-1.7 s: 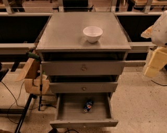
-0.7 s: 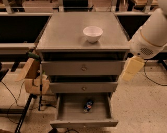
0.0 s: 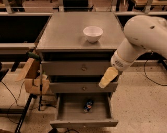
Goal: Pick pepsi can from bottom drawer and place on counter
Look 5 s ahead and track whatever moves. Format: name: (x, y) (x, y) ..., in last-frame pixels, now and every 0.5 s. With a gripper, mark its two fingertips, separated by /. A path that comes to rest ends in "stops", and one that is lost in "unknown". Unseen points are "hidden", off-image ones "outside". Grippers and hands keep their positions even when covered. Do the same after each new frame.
robot gripper with yellow fingers: (101, 86)/(119, 64) (100, 85)/(120, 66) (98, 84)/(120, 70) (95, 83)/(121, 76) (92, 84)/(119, 85) (88, 88)/(113, 94) (84, 90)/(108, 98) (83, 90)/(106, 97) (82, 92)/(104, 100) (82, 96)/(102, 105) (80, 101)/(98, 111)

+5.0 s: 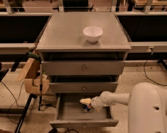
robot gripper with yellow fingers: (80, 101)/(98, 111) (78, 102)/(94, 112) (75, 103)/(92, 112) (76, 104)/(91, 112) (77, 103)/(92, 111) (78, 101)/(93, 110) (80, 101)/(94, 110) (81, 102)/(96, 112) (81, 102)/(97, 112) stops

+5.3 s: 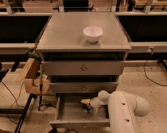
blue pepsi can: (88, 106) (88, 106) (88, 106) (88, 106) (88, 106) (87, 106) (87, 106) (87, 107) (88, 107) (92, 106) (98, 101)
robot gripper with yellow fingers: (81, 101)/(96, 113) (78, 102)/(94, 113) (76, 102)/(92, 112) (77, 101)/(92, 112) (77, 101)/(92, 111) (80, 104)/(90, 111) (81, 106)/(89, 111) (82, 107)/(90, 112) (83, 107)/(91, 112) (86, 106)/(95, 110) (92, 101)/(102, 104)

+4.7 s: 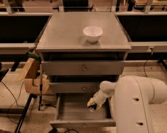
blue pepsi can: (93, 106) (100, 98) (105, 92) (109, 86) (112, 79) (122, 73) (128, 64) (129, 53) (124, 43) (122, 36) (119, 34)
robot gripper with yellow fingers: (88, 106)/(97, 109) (94, 99)/(105, 102) (99, 92)/(110, 95) (102, 86)/(113, 89) (105, 81)/(117, 83) (114, 74)/(128, 77) (120, 65)/(134, 68) (120, 54)/(136, 58) (115, 43)/(131, 48) (113, 36)/(127, 41) (111, 33)/(124, 39)

